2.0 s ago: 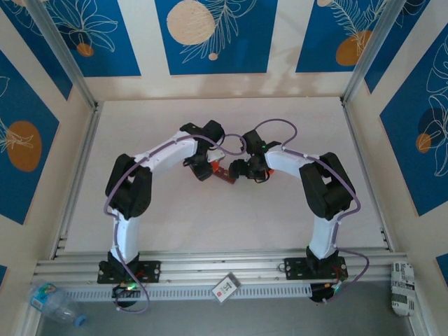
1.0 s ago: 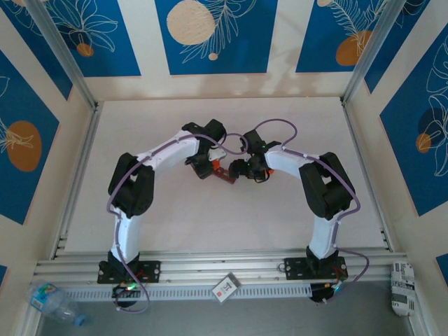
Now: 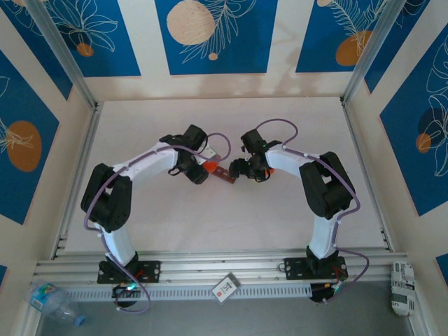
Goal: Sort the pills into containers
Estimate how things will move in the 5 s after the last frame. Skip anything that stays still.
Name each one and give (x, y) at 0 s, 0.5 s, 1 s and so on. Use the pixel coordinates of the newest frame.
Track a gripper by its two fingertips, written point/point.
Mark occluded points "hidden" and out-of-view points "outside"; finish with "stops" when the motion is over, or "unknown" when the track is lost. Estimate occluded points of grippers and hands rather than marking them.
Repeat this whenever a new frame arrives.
orange pill bottle: (208, 166) (207, 165) (207, 161) (209, 143) (212, 122) (215, 114) (217, 110) (217, 113) (219, 118) (222, 128) (225, 134)
orange bottle cap: (268, 168) (268, 168) (268, 168) (268, 168) (268, 168) (268, 168) (267, 165) (265, 158) (263, 146) (263, 123) (254, 121)
robot's left gripper: (193, 169)/(201, 178) (195, 172)/(203, 180) (195, 169)/(204, 176) (202, 149)/(212, 156) (210, 118)/(219, 126) (215, 111)/(223, 119) (214, 111)/(222, 119) (214, 114)/(222, 121) (216, 120)/(223, 128) (220, 131)/(226, 139) (223, 135)/(228, 144)
robot's right gripper: (234, 175)/(251, 176) (234, 175)/(252, 176) (236, 173)/(253, 176) (241, 152)/(258, 157) (262, 157)/(280, 161) (259, 163)/(277, 165) (259, 168)/(275, 169) (262, 168)/(273, 168) (258, 141)/(268, 143) (260, 123)/(269, 126) (252, 117)/(259, 120)

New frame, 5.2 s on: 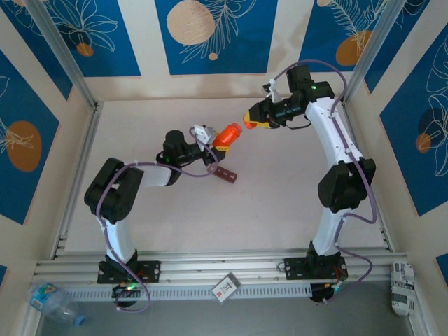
orange pill bottle: (227, 137) (228, 140) (228, 141) (230, 144) (232, 145) (233, 147) (232, 147) (231, 145) (232, 142) (236, 139) (237, 135)
orange bottle cap: (250, 122) (244, 129) (244, 132) (246, 135) (245, 138) (244, 140) (243, 140) (242, 138) (243, 134) (247, 131) (247, 126)
robot's left gripper: (225, 138)/(230, 147) (226, 141)/(231, 151) (226, 142)/(231, 152) (227, 144)/(232, 154) (229, 146)/(233, 156) (230, 149)/(233, 160) (228, 149)/(232, 159) (226, 148)/(231, 157) (228, 142)/(233, 152) (234, 139)/(238, 150) (234, 136)/(239, 146)
robot's right gripper: (247, 120)/(254, 124) (241, 127)/(248, 129) (241, 131)/(248, 134) (242, 134)/(248, 137) (240, 137)/(246, 140) (241, 141)/(247, 144) (239, 140)/(245, 145) (237, 137)/(243, 142) (235, 132)/(242, 139) (230, 127)/(242, 137) (247, 103)/(257, 116)

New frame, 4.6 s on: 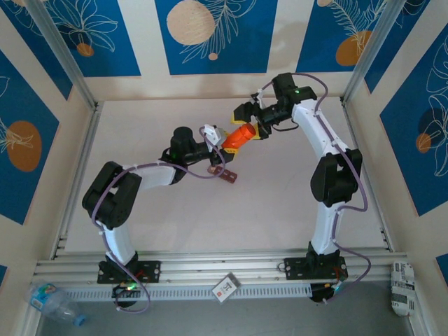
orange pill bottle: (237, 139) (237, 134) (234, 125) (233, 121) (232, 120) (232, 120) (232, 120) (233, 122) (233, 124) (236, 124) (237, 123)
orange bottle cap: (249, 130) (247, 125) (242, 113) (239, 108) (239, 108) (238, 108) (238, 108) (239, 109) (239, 111) (242, 111) (244, 111)
robot's left gripper: (234, 138)/(238, 149) (234, 135)/(239, 145) (232, 127)/(238, 136) (232, 124)/(237, 132) (232, 124)/(238, 132) (232, 125)/(238, 132) (232, 125)/(238, 132) (231, 125)/(238, 132) (232, 126)/(240, 134) (235, 124)/(243, 133) (236, 123)/(244, 132)
robot's right gripper: (231, 123)/(243, 134) (252, 101)/(262, 114) (255, 108)/(266, 116) (244, 103)/(256, 107) (238, 102)/(250, 105) (235, 105)/(245, 107) (235, 107)/(242, 108) (233, 107)/(242, 110) (235, 108)/(244, 112) (234, 106)/(249, 113) (238, 102)/(255, 108)

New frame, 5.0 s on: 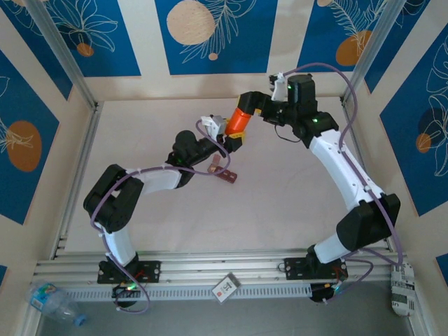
robot's right gripper: (238, 102)/(255, 108) (251, 97)/(261, 99) (240, 103)/(249, 104) (237, 106)/(244, 107) (233, 107)/(241, 107) (235, 108)/(244, 111) (239, 102)/(254, 109) (250, 99)/(263, 101) (241, 106)/(250, 105) (239, 107)/(246, 106) (236, 107)/(243, 107)

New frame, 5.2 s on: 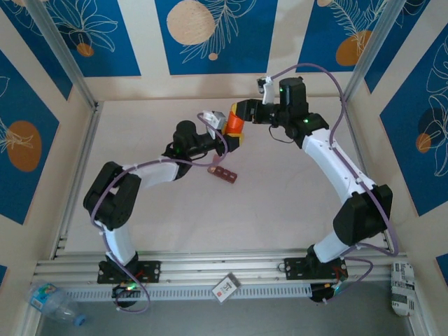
robot's right gripper: (233, 109)/(242, 110) (233, 110)/(242, 111) (242, 106)/(258, 110) (261, 103)/(279, 109) (260, 101)/(276, 105) (241, 106)/(255, 104) (233, 107)/(246, 104) (232, 108)/(242, 105) (232, 108)/(240, 106) (230, 108)/(239, 107) (231, 107)/(244, 107)

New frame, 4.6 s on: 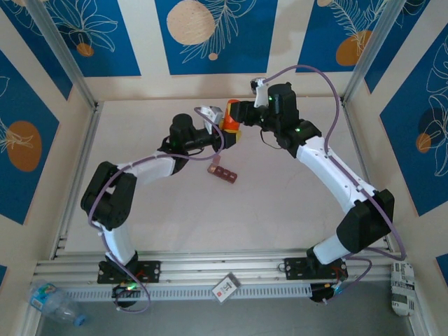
orange pill bottle: (232, 119) (235, 122) (237, 125) (239, 126) (239, 127) (239, 128) (238, 129) (238, 129) (239, 128) (240, 126) (239, 124)
orange bottle cap: (234, 106) (238, 109) (241, 112) (243, 114) (243, 115) (242, 116) (242, 116) (242, 116) (243, 116) (243, 114) (242, 111)
robot's left gripper: (235, 125)/(241, 132) (237, 125)/(243, 133) (240, 129)/(245, 138) (242, 134)/(246, 143) (243, 134)/(246, 143) (243, 135)/(246, 144) (240, 133)/(245, 142) (238, 134)/(245, 142) (241, 131)/(248, 140) stops
robot's right gripper: (230, 107)/(240, 107) (232, 106)/(247, 106) (244, 97)/(260, 95) (239, 112)/(252, 109) (239, 115)/(248, 112) (239, 115)/(247, 113) (236, 113)/(245, 113) (237, 115)/(247, 116) (243, 103)/(257, 107) (246, 105)/(262, 104) (237, 116)/(251, 111)

